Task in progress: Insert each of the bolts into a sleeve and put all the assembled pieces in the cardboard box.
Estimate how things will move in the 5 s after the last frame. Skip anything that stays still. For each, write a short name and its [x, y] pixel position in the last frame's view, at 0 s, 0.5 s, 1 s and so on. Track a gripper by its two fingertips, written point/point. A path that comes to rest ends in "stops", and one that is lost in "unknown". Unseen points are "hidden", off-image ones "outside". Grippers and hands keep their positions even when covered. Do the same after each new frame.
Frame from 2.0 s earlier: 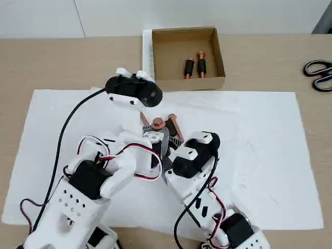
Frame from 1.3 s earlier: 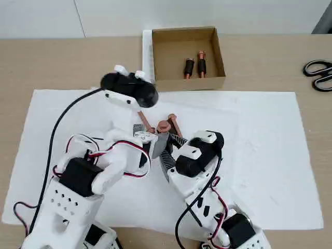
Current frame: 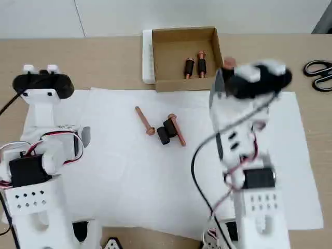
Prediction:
copper bolt: [228, 73] hidden hidden hidden hidden hidden [213, 63] stops
black sleeve: [228, 74] hidden hidden hidden hidden hidden [214, 64] stops
copper bolt: [177, 129] [177, 129] [177, 129] [177, 129] [177, 129] [177, 129] [177, 129] hidden hidden hidden [186, 127]
black sleeve: [163, 135] [163, 135] [163, 135] [163, 135] [163, 136] [163, 136] [163, 137] [162, 139] [162, 141] [161, 142] hidden
black sleeve: [170, 128] [170, 128] [170, 128] [170, 128] hidden hidden hidden hidden hidden [180, 131] [177, 127]
copper bolt with black sleeve: [189, 68] [189, 68] [184, 68] [170, 68] [165, 68] [163, 69] stops
copper bolt with black sleeve: [202, 64] hidden [190, 65] [179, 65] [180, 65] [185, 65] [190, 65] stops
left gripper: [62, 129]/[88, 128] [66, 137]/[91, 137] [66, 139]/[91, 139] [66, 139]/[92, 139] [56, 147]/[80, 144] [43, 157]/[65, 152] [30, 167]/[50, 159] [27, 169]/[47, 160] [27, 169]/[47, 160] [52, 155]/[72, 150] [115, 123]/[134, 123]
right gripper: [220, 71]/[233, 71] [200, 43]/[211, 42] [195, 50]/[206, 49] [196, 55]/[217, 53] [185, 77]/[206, 73] [170, 104]/[189, 98] [154, 132]/[171, 123] [153, 138]/[167, 130] [154, 140]/[166, 134] [175, 132]/[185, 128] [224, 110]/[235, 107]

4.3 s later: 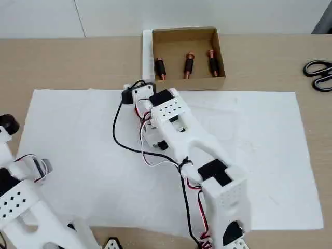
copper bolt: hidden hidden [186, 127] [186, 127] [186, 127] [186, 127] [188, 127] [181, 107] [165, 73] [142, 46] [125, 24]
black sleeve: [161, 142] hidden hidden hidden hidden [279, 122] [279, 122] [281, 122] hidden [226, 123] [214, 129]
black sleeve: [181, 132] [178, 128] [176, 125] [176, 125] [176, 126] [169, 129] [163, 132] stops
left gripper: [27, 169]/[47, 160] [90, 136]/[109, 133] [143, 110]/[162, 113] [157, 114]/[179, 115] [171, 118]/[195, 117] [179, 120]/[203, 120] [184, 121]/[197, 121] [177, 101]/[185, 101] [161, 66]/[170, 66] [136, 38]/[147, 38] [119, 22]/[131, 22]
right gripper: [155, 141]/[165, 136] [205, 119]/[215, 115] [246, 103]/[257, 101] [256, 112]/[268, 111] [266, 121]/[278, 121] [271, 126]/[285, 127] [271, 126]/[285, 127] [273, 125]/[287, 126] [251, 126]/[264, 126] [219, 127]/[232, 123] [207, 133]/[220, 128]

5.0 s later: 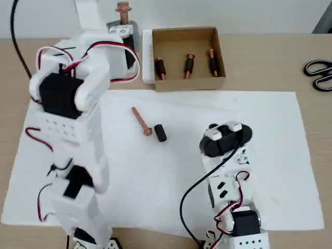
copper bolt: [125, 24] [116, 73] [146, 86] [170, 97] [178, 93] [178, 103] [177, 112] [176, 115] [176, 116] [176, 117] [176, 119]
black sleeve: [214, 129] hidden [188, 139] [189, 140] [186, 141] [185, 141] hidden hidden hidden hidden hidden
left gripper: [119, 22]/[131, 22] [109, 73]/[122, 75] [141, 85]/[152, 85] [165, 93]/[175, 94] [174, 89]/[184, 90] [174, 98]/[184, 98] [173, 107]/[183, 109] [173, 112]/[183, 113] [173, 112]/[183, 114] [172, 114]/[182, 115] [173, 116]/[182, 118]
right gripper: [207, 133]/[220, 128] [195, 140]/[207, 134] [183, 143]/[195, 137] [183, 142]/[195, 137] [180, 144]/[192, 138] [180, 144]/[191, 138] [176, 146]/[187, 140] [174, 148]/[185, 142] stops

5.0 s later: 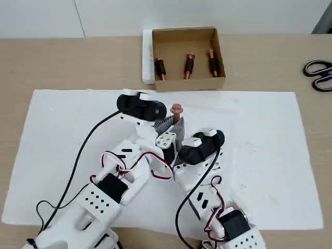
copper bolt: [176, 119] [176, 123] [174, 129] [173, 134] [176, 140] [179, 143] [197, 134] [214, 60] [211, 43] hidden hidden
black sleeve: hidden hidden hidden hidden hidden [180, 145] [197, 136] [214, 63] [211, 44] hidden hidden
left gripper: [173, 116]/[182, 118] [172, 120]/[181, 122] [170, 127]/[180, 129] [169, 131]/[179, 134] [168, 132]/[180, 141] [150, 125]/[171, 132] [98, 112]/[128, 106] [37, 134]/[64, 117] [25, 150]/[49, 133] [25, 154]/[50, 137] [26, 154]/[50, 138]
right gripper: [174, 148]/[185, 142] [173, 148]/[184, 142] [172, 148]/[183, 142] [171, 149]/[182, 143] [172, 148]/[183, 142] [175, 146]/[186, 141] [190, 136]/[203, 132] [207, 60]/[221, 59] [205, 45]/[217, 43] [203, 55]/[229, 51] [185, 71]/[213, 64]

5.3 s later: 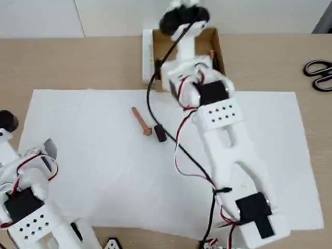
copper bolt: [142, 121] [142, 121] [142, 121] [142, 121] [142, 118] [140, 119] [136, 121] stops
black sleeve: [161, 133] [161, 133] [161, 133] hidden hidden hidden [179, 128] [191, 131] [198, 136] [200, 139] [200, 140]
left gripper: [26, 155]/[50, 139] [31, 157]/[55, 145] [32, 158]/[56, 147] [32, 158]/[56, 147] [32, 158]/[56, 147] [36, 156]/[60, 146] [40, 154]/[65, 145] [67, 131]/[94, 129] stops
right gripper: [172, 81]/[199, 73] [163, 123]/[186, 112] [151, 140]/[171, 128] [148, 139]/[167, 127] [151, 136]/[167, 126] [161, 132]/[175, 125] [173, 128]/[184, 123] [185, 130]/[197, 128] [192, 135]/[203, 132] [193, 137]/[205, 134] [194, 140]/[205, 137]

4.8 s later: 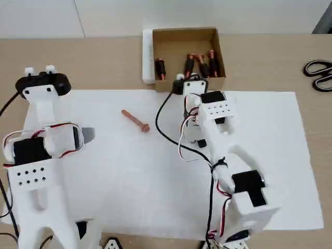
copper bolt: [136, 121] [133, 122] [132, 122] [132, 122] [132, 121] [134, 118] [137, 115] [137, 105] [128, 97] [120, 102] [120, 107]
black sleeve: [200, 140] [199, 140] [207, 140] [222, 138] [233, 137] [233, 137] [233, 137] [233, 137] [228, 133] [218, 125] [216, 124]
white paper sheet: [163, 160] [161, 161] [160, 161] [160, 161] [160, 160] [161, 158] [161, 155] stops
left gripper: [67, 130]/[93, 129] [67, 130]/[94, 129] [81, 124]/[102, 126] [104, 113]/[115, 122] [124, 106]/[127, 120] [134, 111]/[134, 122] [140, 111]/[139, 121] [139, 100]/[142, 107] [126, 89]/[135, 93] [115, 92]/[126, 93] [113, 96]/[123, 95]
right gripper: [194, 140]/[205, 136] [193, 141]/[205, 138] [202, 141]/[213, 138] [216, 138]/[228, 136] [227, 136]/[240, 135] [227, 136]/[240, 135] [227, 136]/[240, 135] [227, 136]/[240, 135] [221, 133]/[234, 132] [211, 129]/[224, 126] [210, 129]/[223, 126]

